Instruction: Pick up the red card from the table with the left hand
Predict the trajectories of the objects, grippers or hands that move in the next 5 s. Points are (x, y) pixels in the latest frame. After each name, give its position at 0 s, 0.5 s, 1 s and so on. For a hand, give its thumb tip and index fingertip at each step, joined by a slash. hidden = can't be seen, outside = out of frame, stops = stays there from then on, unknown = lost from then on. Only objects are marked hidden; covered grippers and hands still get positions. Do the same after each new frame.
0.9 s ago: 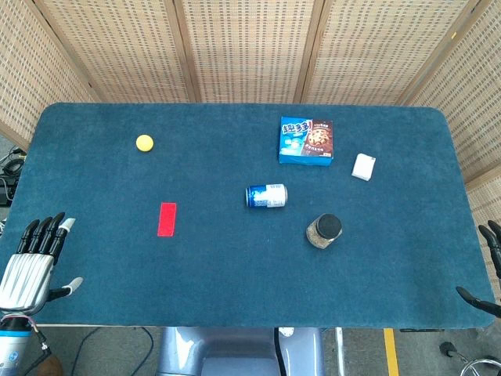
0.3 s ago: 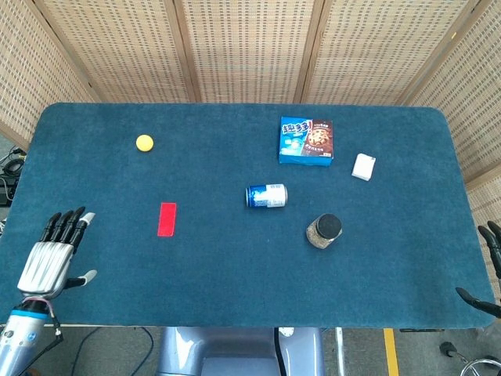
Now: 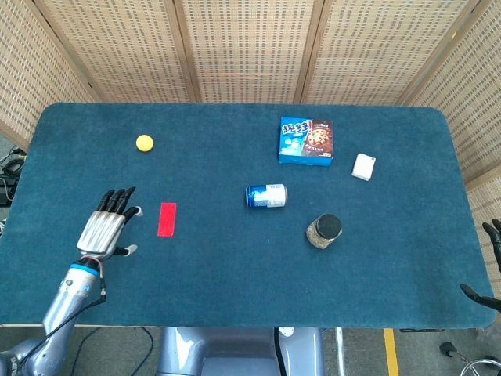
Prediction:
left robot hand: (135, 247)/(140, 214) (153, 240)/(157, 214) (156, 238)/(159, 213) (159, 237)/(162, 214) (164, 228)/(167, 204) (161, 233)/(163, 212) (158, 238)/(161, 220) (160, 236)/(163, 221) (161, 234)/(163, 222) (160, 227)/(161, 224) (162, 226)/(164, 224)

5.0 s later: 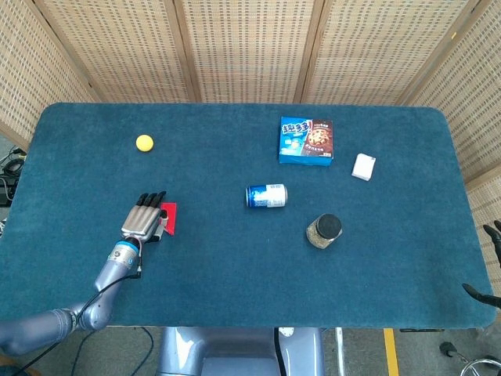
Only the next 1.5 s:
red card: (168, 219) (169, 203) (182, 187) (211, 234)
left robot hand: (162, 226)/(164, 224) (165, 197)/(167, 194) (178, 179)/(180, 176) (205, 222)/(208, 221)

